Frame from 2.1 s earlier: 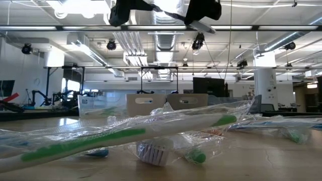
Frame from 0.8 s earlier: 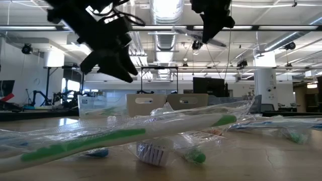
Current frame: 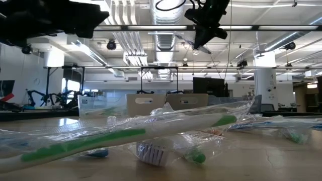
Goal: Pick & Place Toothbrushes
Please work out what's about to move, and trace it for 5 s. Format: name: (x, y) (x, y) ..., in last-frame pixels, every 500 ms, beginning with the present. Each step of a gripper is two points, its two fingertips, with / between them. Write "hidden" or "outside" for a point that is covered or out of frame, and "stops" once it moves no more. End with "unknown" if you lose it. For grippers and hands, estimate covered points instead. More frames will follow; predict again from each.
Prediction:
wrapped gray and white toothbrush: (194, 44) (189, 66) (188, 81) (189, 94) (189, 99) hidden hidden hidden hidden hidden hidden
robot's left gripper: (108, 14)/(101, 9) (106, 9)/(97, 3) stops
robot's right gripper: (196, 49)/(196, 49) (192, 71)/(192, 71) (187, 85)/(188, 85) (187, 95)/(188, 96) (187, 100)/(188, 100) (191, 101)/(192, 101) (190, 106)/(191, 106) (189, 110)/(192, 110) (181, 99)/(188, 101) (174, 75)/(180, 77) (172, 50)/(175, 52)

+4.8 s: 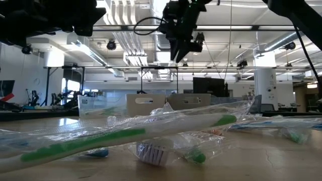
wrapped red and white toothbrush: (182, 129) (182, 129) (182, 129) (182, 129) (182, 129) (181, 129) (181, 129) (179, 129) (177, 128) (170, 111) (164, 62)
wrapped green and white toothbrush: (194, 120) (194, 120) (194, 120) (194, 120) (194, 120) (194, 120) (194, 120) (195, 119) (200, 117) (202, 106) (198, 72)
wrapped green and white toothbrush: (180, 144) (180, 144) (180, 144) (180, 144) (181, 144) (183, 144) stops
robot's left gripper: (106, 11)/(97, 5) (106, 11)/(97, 5) (106, 11)/(97, 5) (106, 11)/(97, 5) (106, 9)/(98, 4) (110, 20)/(108, 17) (109, 23)/(108, 21) stops
robot's right gripper: (173, 60)/(177, 62) (174, 38)/(176, 40) (175, 20)/(175, 21) (179, 19)/(180, 20) (172, 49)/(174, 50) (158, 88)/(164, 89) (154, 109)/(161, 111) (154, 119)/(160, 120) (163, 126)/(164, 126) (149, 107)/(149, 107) (152, 54)/(153, 54)

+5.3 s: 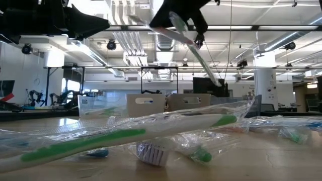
wrapped red and white toothbrush: (163, 31) (153, 24) (152, 2) hidden (156, 1) (156, 1) (156, 1) (152, 2) (143, 16) (144, 30) (147, 43)
wrapped green and white toothbrush: (194, 49) (187, 114) (198, 120) stops
robot's left gripper: (109, 25)/(108, 22) (109, 23)/(106, 19) (107, 10)/(100, 4) outside outside outside outside outside (146, 23)/(146, 22) (138, 43)/(138, 42) (140, 50)/(141, 49)
robot's right gripper: (153, 27)/(153, 28) (141, 11)/(141, 11) outside outside outside outside outside outside (203, 7)/(211, 13) (241, 35)/(247, 36) (239, 30)/(243, 29)

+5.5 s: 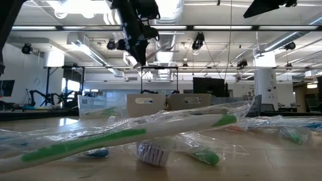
wrapped red and white toothbrush: (151, 56) (149, 69) (149, 77) (148, 87) (147, 92) (146, 93) (145, 97) (144, 101) (144, 102) hidden hidden
robot's left gripper: (142, 65)/(143, 65) (141, 77)/(142, 77) (141, 84)/(142, 84) (140, 93)/(141, 93) (139, 98)/(140, 98) (138, 101)/(139, 100) (138, 102)/(139, 102) (135, 106)/(136, 106) (136, 106)/(140, 106) (136, 99)/(141, 98) (134, 84)/(139, 83)

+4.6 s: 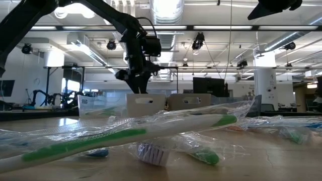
robot's left gripper: (137, 96)/(142, 95) (134, 82)/(139, 81) (139, 65)/(143, 64) (143, 54)/(145, 51) (147, 56)/(149, 55) (139, 65)/(140, 65) (110, 72)/(110, 71) (95, 74)/(94, 73) (86, 69)/(84, 67) (82, 68)/(80, 66) (80, 70)/(78, 68)
robot's right gripper: (249, 18)/(249, 18) (249, 18)/(249, 18) (249, 18)/(249, 18) (249, 18)/(249, 18) (248, 18)/(248, 18) (245, 20)/(245, 20) (221, 17)/(221, 17) (202, 13)/(202, 13) (189, 18)/(186, 23) (204, 38)/(188, 57) (212, 118)/(191, 117)

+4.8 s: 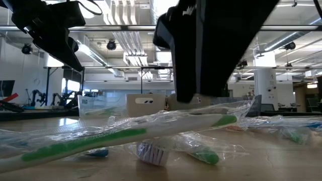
wrapped green and white toothbrush: (117, 138) (117, 137) (116, 80) hidden (236, 2) hidden hidden hidden hidden hidden hidden
robot's left gripper: (80, 69)/(78, 67) (80, 70)/(78, 68) (80, 70)/(78, 68) (79, 71)/(77, 69) (85, 67)/(83, 65) (113, 47)/(111, 44) (138, 11)/(138, 5) outside outside outside outside
robot's right gripper: (210, 88)/(188, 97) (219, 134)/(201, 130) (213, 112)/(210, 112) outside outside outside outside outside outside stops

